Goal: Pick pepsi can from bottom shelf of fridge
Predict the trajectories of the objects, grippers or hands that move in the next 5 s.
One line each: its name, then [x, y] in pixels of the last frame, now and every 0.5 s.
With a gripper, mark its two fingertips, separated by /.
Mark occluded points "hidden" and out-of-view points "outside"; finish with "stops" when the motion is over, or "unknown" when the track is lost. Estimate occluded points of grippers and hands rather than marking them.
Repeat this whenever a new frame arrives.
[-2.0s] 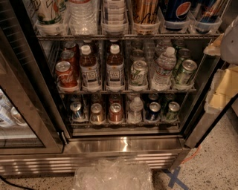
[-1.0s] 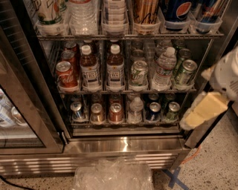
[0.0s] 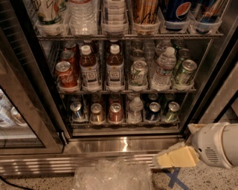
robot gripper: [153, 162]/[188, 125] [150, 159]/[185, 127] [145, 154]/[181, 130] [141, 144]/[177, 126] [139, 137]/[176, 124] [137, 133]/[175, 122] [136, 134]/[174, 123] [133, 134]/[170, 126] [132, 134]/[169, 128] [133, 133]/[167, 129] [137, 129]/[162, 127]

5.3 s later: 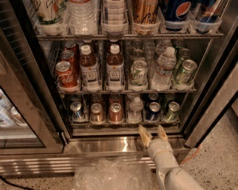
blue pepsi can: [153, 112] [153, 112] [153, 112] [153, 112] [152, 112] [152, 111] [152, 110] [152, 110] [152, 109] [155, 105] [154, 106]
robot gripper: [140, 126]/[160, 125] [144, 124]/[159, 123] [146, 121]/[160, 120] [146, 118]/[161, 117] [145, 115]/[161, 114] [144, 112]/[161, 111] [144, 110]/[160, 109] [143, 109]/[160, 108] [143, 108]/[160, 106] [146, 104]/[164, 102] [144, 106]/[163, 104]

